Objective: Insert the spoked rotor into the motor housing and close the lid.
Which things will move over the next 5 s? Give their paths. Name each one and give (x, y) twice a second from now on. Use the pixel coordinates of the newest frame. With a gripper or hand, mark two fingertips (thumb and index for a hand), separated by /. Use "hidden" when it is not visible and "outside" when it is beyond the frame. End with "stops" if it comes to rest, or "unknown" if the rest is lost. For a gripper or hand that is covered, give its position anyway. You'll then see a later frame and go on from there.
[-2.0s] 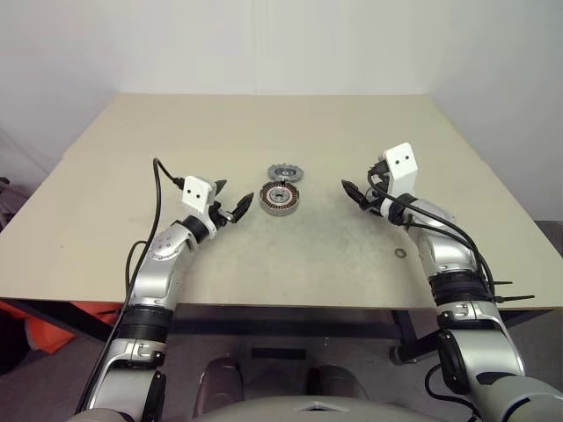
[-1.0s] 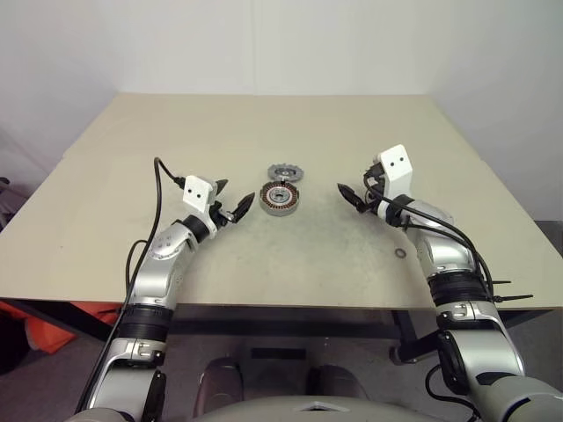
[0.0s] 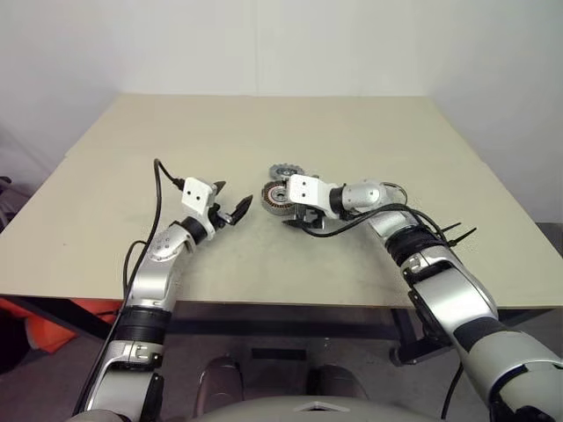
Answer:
motor housing with copper windings: (280, 199) (280, 199) (286, 191) (285, 193) (290, 197) (290, 203) (290, 203) (286, 203) (287, 202) (294, 198) (308, 200)
gray finned lid: (286, 172) (286, 172) (312, 173) (309, 176) (307, 177) (307, 180) (307, 180) (303, 180) (304, 180) (326, 183) (332, 187)
right gripper: (281, 222)/(284, 187) (281, 224)/(283, 187) (285, 208)/(289, 187) (285, 208)/(289, 188) (295, 203)/(298, 186) (308, 222)/(315, 198) (303, 223)/(309, 197) (302, 232)/(304, 201) (297, 220)/(300, 198) (298, 217)/(299, 198) (318, 215)/(315, 199)

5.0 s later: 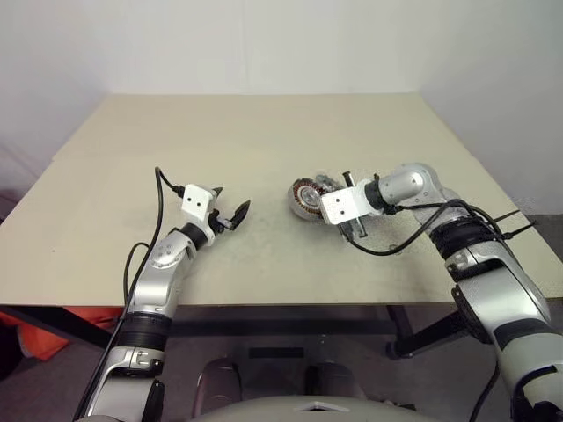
motor housing with copper windings: (308, 200) (302, 226) (302, 228) (303, 230) (303, 230) (309, 233) (305, 233) stops
gray finned lid: (332, 187) (322, 202) (320, 202) (318, 202) (318, 202) (325, 205) (320, 204) (315, 203) stops
spoked metal rotor: (379, 197) (379, 197) (382, 198) (384, 199) (384, 199) (391, 202) (386, 201) stops
small metal ring: (394, 249) (394, 249) (397, 251) (399, 252) (399, 252) (406, 256) (388, 245) (370, 234) (334, 223) (303, 229) (303, 229)
left gripper: (223, 187)/(250, 200) (223, 189)/(251, 201) (233, 194)/(259, 208) (245, 200)/(269, 217) (265, 206)/(284, 228) (266, 215)/(285, 237) (264, 214)/(284, 236) (263, 212)/(283, 235) (260, 212)/(281, 233) (256, 211)/(277, 231) (255, 211)/(276, 231)
right gripper: (318, 215)/(315, 199) (318, 239)/(313, 215) (324, 239)/(332, 211) (343, 233)/(362, 207) (376, 254)/(398, 234) (390, 260)/(414, 243) (377, 249)/(393, 237) (365, 237)/(371, 231) (331, 225)/(335, 220) (301, 231)/(304, 226) (299, 234)/(306, 223)

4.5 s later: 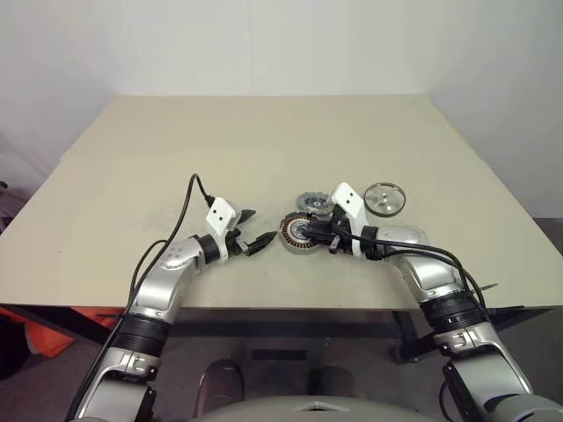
right gripper: (301, 231)/(304, 226) (299, 234)/(306, 223) (297, 237)/(307, 219) (294, 238)/(307, 213) (295, 230)/(307, 211) (301, 222)/(308, 210) (306, 218)/(309, 214) (307, 221)/(310, 216) (306, 219)/(309, 215) (310, 218)/(313, 214) (341, 194)/(347, 191)

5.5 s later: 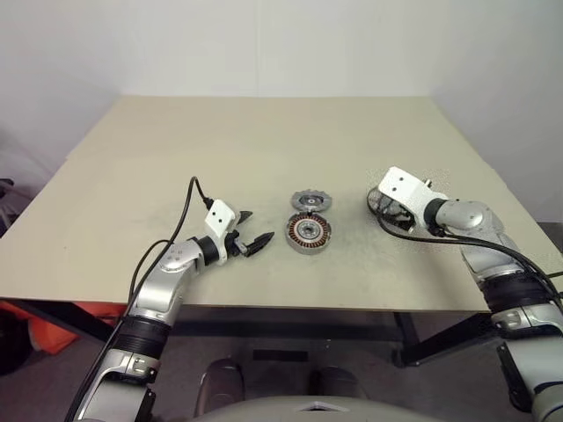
spoked metal rotor: (387, 200) (387, 200) (385, 200) (382, 195) (367, 183) (330, 190) (305, 220) stops
right gripper: (371, 207)/(386, 187) (400, 197)/(435, 169) (387, 196)/(397, 202) (382, 197)/(385, 205) (367, 187)/(370, 194) (334, 194)/(335, 201) (310, 225)/(312, 231) (307, 228)/(310, 235) (311, 223)/(315, 233) (324, 203)/(329, 216) (311, 196)/(328, 191)

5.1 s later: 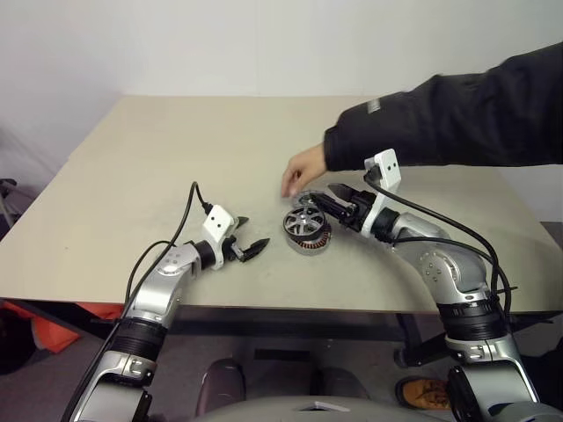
right gripper: (309, 194)/(328, 186) (309, 194)/(326, 186) (310, 199)/(327, 188) (312, 206)/(329, 192) (314, 218)/(333, 201) (308, 221)/(320, 209) (302, 225)/(308, 217) (299, 226)/(305, 218) (298, 225)/(307, 214) (296, 224)/(308, 210) (305, 222)/(311, 207)
human hand: (291, 193)/(283, 195) (286, 219)/(281, 225) outside outside outside outside outside outside outside outside outside

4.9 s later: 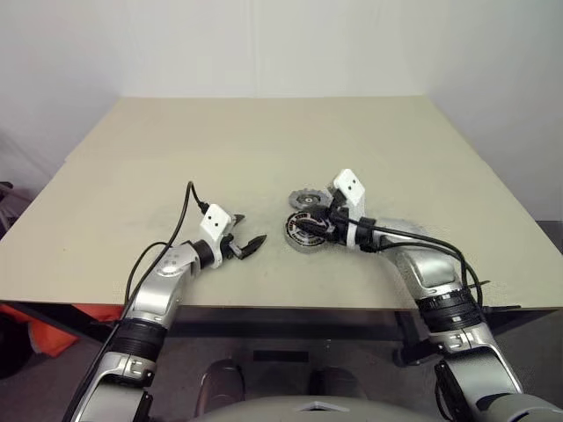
motor housing with copper windings: (306, 232) (306, 232) (309, 230) (304, 222) (299, 213) (291, 211) (281, 216) stops
gray finned lid: (309, 199) (309, 199) (311, 199) (316, 197) (321, 195) (324, 203) (326, 223) (323, 227) stops
spoked metal rotor: (307, 229) (307, 229) (309, 228) (305, 219) (301, 210) (294, 207) (282, 214) stops
left gripper: (245, 215)/(267, 235) (247, 215)/(268, 233) (249, 214)/(271, 231) (247, 214)/(269, 231) (245, 214)/(267, 231) (239, 214)/(262, 230) (230, 215)/(253, 230) (232, 215)/(255, 230) (241, 211)/(263, 229) (246, 212)/(267, 231) (245, 213)/(266, 232)
right gripper: (295, 222)/(303, 209) (344, 220)/(346, 199) (325, 240)/(321, 222) (316, 233)/(315, 213) (307, 226)/(309, 204) (296, 225)/(301, 201) (280, 228)/(284, 203) (276, 218)/(280, 195) (307, 221)/(300, 205) (316, 241)/(310, 227) (320, 246)/(309, 232)

